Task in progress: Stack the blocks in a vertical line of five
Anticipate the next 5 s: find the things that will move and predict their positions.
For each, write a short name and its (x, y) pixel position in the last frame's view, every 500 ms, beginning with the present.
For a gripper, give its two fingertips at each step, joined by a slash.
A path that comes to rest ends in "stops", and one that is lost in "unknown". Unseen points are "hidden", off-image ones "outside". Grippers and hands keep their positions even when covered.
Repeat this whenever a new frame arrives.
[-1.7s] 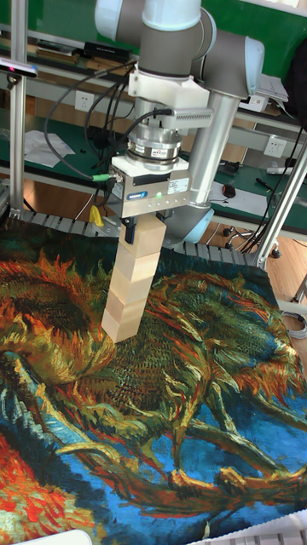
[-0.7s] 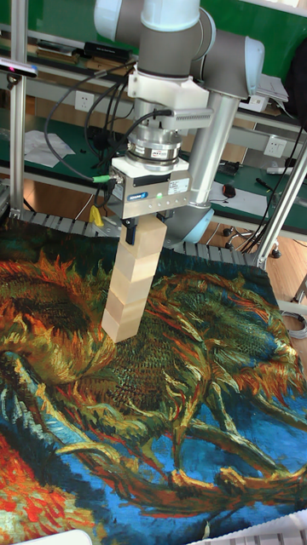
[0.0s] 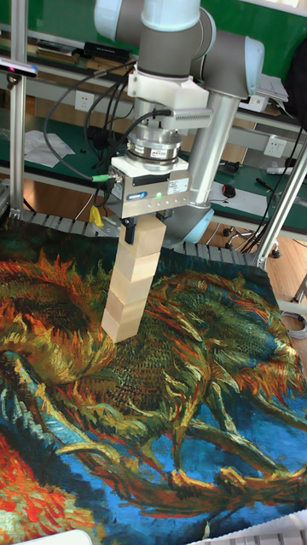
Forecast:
robot gripper: (129, 244)/(155, 234) (129, 244)/(155, 234) (129, 243)/(155, 234) (128, 243)/(155, 233) (128, 241)/(157, 230) (124, 232)/(161, 222) (119, 222)/(166, 213) (79, 218)/(132, 214) (61, 228)/(115, 226) (56, 249)/(109, 245) (51, 270)/(103, 263)

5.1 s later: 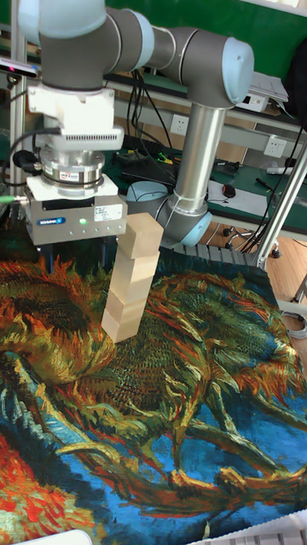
robot gripper: (50, 274)/(102, 267) (65, 260)/(113, 246) (73, 254)/(119, 237) (77, 256)/(122, 239) (79, 260)/(123, 243) (82, 264)/(125, 246) (87, 265)/(129, 246) (92, 266)/(133, 245) (95, 266)/(136, 245) (92, 264)/(133, 243) (87, 261)/(127, 241)

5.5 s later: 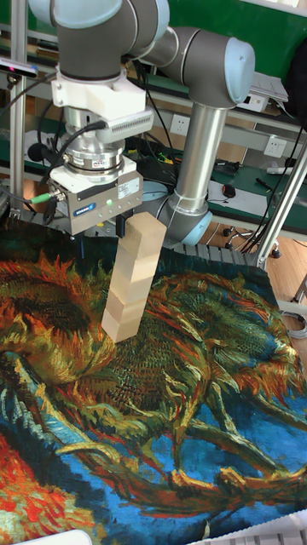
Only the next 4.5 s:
robot gripper: (82, 259)/(121, 238) (82, 256)/(120, 235) (82, 253)/(120, 231) (82, 250)/(119, 228) (81, 251)/(118, 229) (78, 251)/(115, 230) (72, 239)/(112, 222) (65, 215)/(110, 208) (67, 201)/(114, 200) (68, 190)/(117, 193)

